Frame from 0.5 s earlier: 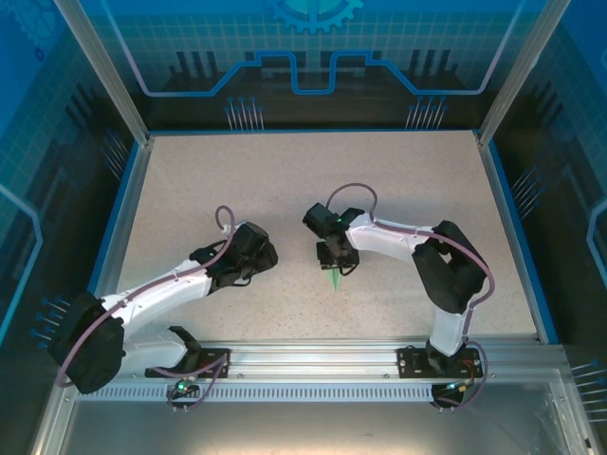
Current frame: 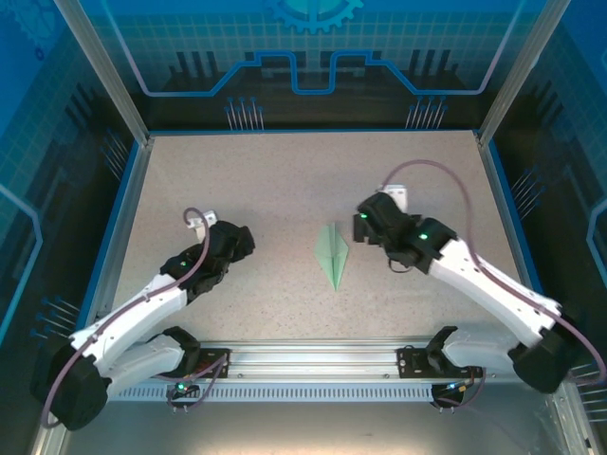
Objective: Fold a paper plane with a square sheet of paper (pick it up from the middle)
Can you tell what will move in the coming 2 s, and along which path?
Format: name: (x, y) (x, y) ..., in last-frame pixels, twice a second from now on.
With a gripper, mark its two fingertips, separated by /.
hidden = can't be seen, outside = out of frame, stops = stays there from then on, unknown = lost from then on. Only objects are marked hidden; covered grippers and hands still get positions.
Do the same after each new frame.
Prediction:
robot's left gripper: (209, 247)/(242, 234) (172, 235)/(206, 223) (189, 219)/(222, 215) (194, 215)/(226, 213) (198, 214)/(229, 213)
robot's right gripper: (365, 222)/(403, 222) (407, 230)/(441, 230) (391, 217)/(423, 212) stops

